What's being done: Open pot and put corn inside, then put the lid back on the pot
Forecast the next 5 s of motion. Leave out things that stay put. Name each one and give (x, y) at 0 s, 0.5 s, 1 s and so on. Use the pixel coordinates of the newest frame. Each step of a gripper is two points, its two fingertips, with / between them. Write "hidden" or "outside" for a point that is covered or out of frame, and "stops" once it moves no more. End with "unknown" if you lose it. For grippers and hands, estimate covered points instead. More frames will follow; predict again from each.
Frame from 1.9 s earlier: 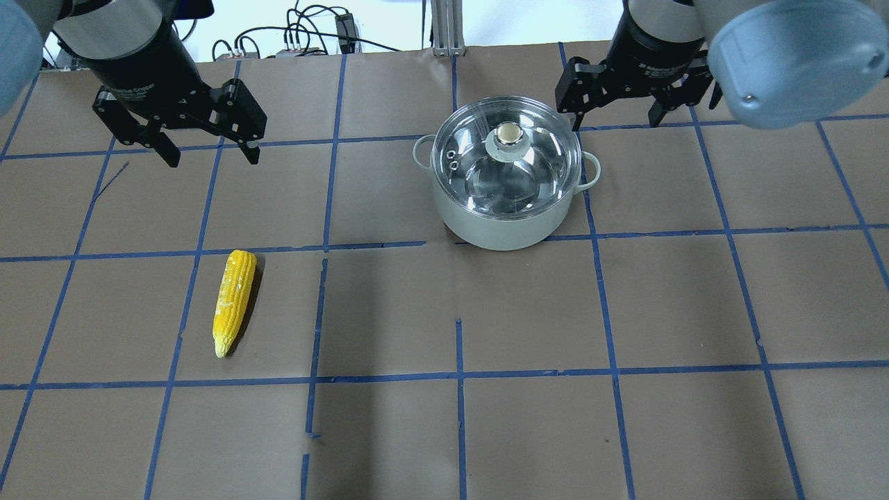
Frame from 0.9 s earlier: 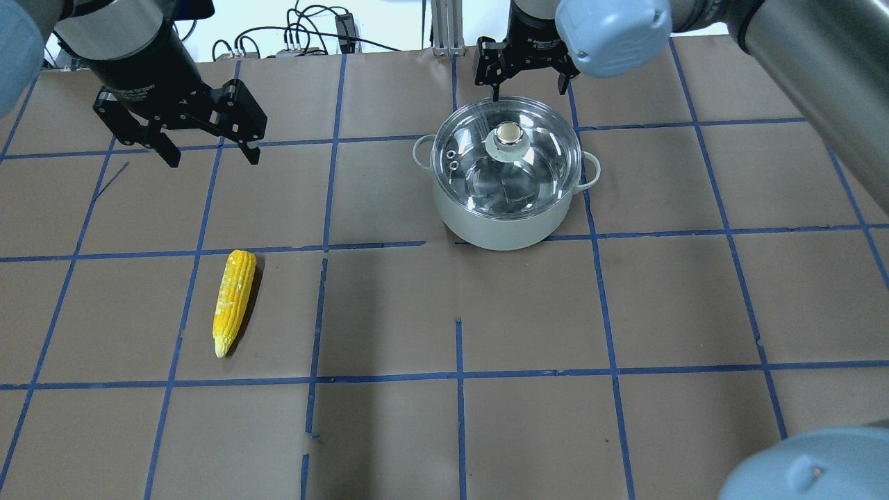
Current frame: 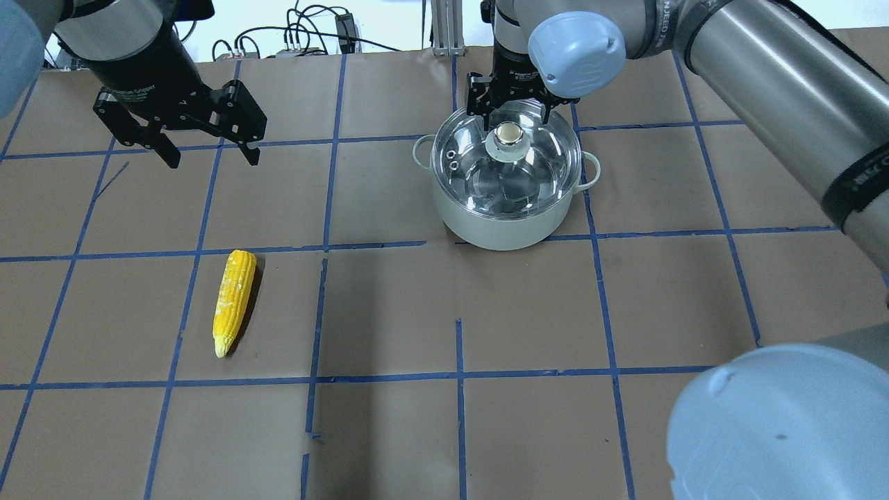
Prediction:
glass pot lid: (506, 157) (506, 157) (506, 157) (506, 156) (508, 151) (527, 121) (619, 74) (732, 68) (773, 74) stops
yellow corn cob: (233, 301) (233, 301) (233, 301) (233, 301) (233, 301) (233, 301) (233, 301) (233, 301) (234, 298) (234, 288) (269, 229)
robot's left gripper: (180, 162)/(253, 159) (180, 162)/(253, 159) (181, 162)/(254, 160) (181, 162)/(254, 160) (179, 158)/(252, 156) (188, 183)/(256, 184) (186, 244)/(242, 243) (213, 280)/(262, 278) (216, 286)/(255, 288) (228, 281)/(248, 282) (243, 220)/(265, 221)
robot's right gripper: (485, 128)/(538, 123) (483, 135)/(534, 130) (479, 140)/(524, 135) (488, 143)/(517, 139) (490, 138)/(519, 134) (505, 97)/(538, 93) (605, 43)/(642, 37) (741, 44)/(779, 40) (766, 48)/(803, 48) (760, 50)/(796, 50) (756, 52)/(791, 52)

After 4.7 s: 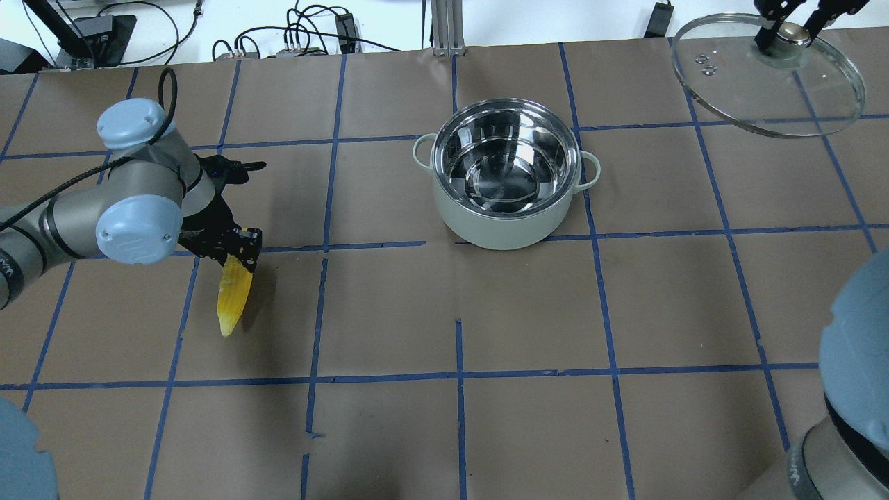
glass pot lid: (768, 75) (768, 74) (769, 72) (770, 69) (771, 68) (769, 70) (765, 72) (756, 71) (726, 68) (659, 70) (580, 101)
yellow corn cob: (235, 283) (294, 188) (390, 161) (478, 148) (496, 164) (510, 171) (518, 171) stops
robot's left gripper: (231, 265)/(251, 266) (278, 175)/(298, 174) (402, 114)/(417, 112) (470, 126)/(484, 125) (463, 134)/(499, 132) (421, 115)/(474, 110) (293, 114)/(352, 113) (196, 163)/(268, 165) (168, 176)/(246, 180) (171, 173)/(248, 177) (185, 157)/(258, 158)
robot's right gripper: (757, 52)/(792, 52) (757, 51)/(792, 51) (757, 48)/(793, 48) (758, 46)/(794, 46) (760, 43)/(796, 43) (758, 47)/(793, 47) (754, 49)/(789, 48) (750, 50)/(785, 49) (710, 45)/(744, 44) (647, 44)/(682, 44) (560, 83)/(592, 83)

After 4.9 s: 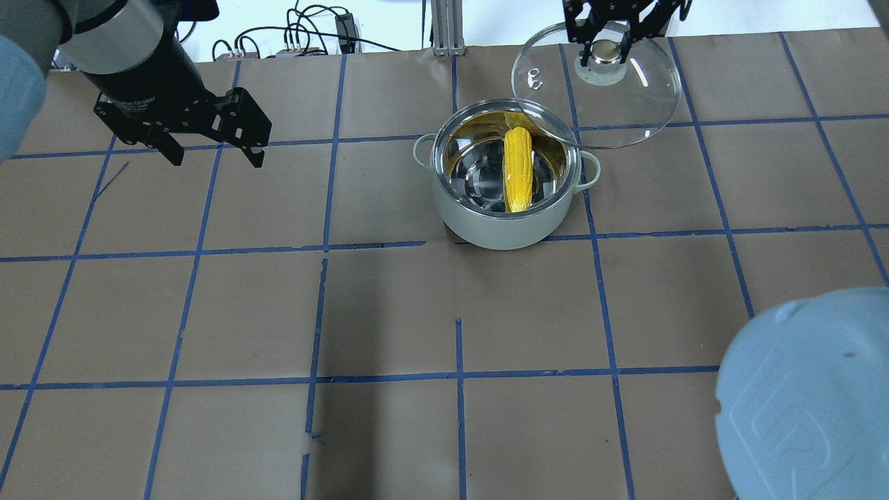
glass pot lid: (596, 85) (546, 136) (531, 151) (517, 157) (513, 158) (511, 157) (511, 157) (508, 156) stops
robot's left gripper: (182, 160)/(256, 161) (172, 153)/(247, 153) (160, 154)/(235, 152) (161, 159)/(236, 156) stops
robot's right gripper: (582, 66)/(615, 65) (531, 119)/(561, 119) (515, 134)/(546, 134) (499, 143)/(530, 143) (496, 143)/(526, 143) (495, 140)/(524, 141) (495, 141)/(525, 142) (491, 141)/(521, 142) stops

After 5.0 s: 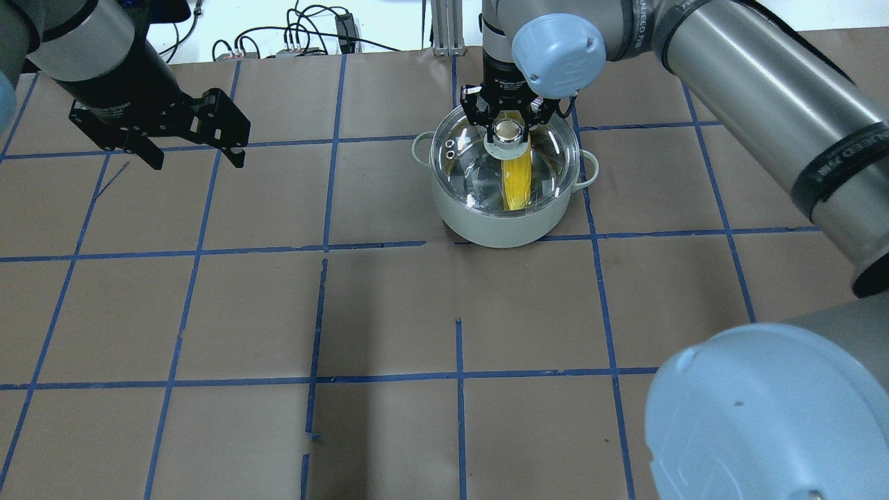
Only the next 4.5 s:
robot's right gripper: (488, 139)/(520, 140) (487, 105)/(544, 108) (583, 62)/(653, 67) (622, 116)/(702, 124) (610, 119)/(686, 124) (602, 117)/(675, 122) (599, 89)/(671, 94) (591, 98)/(663, 102) (591, 126)/(663, 129) (592, 127)/(664, 130)

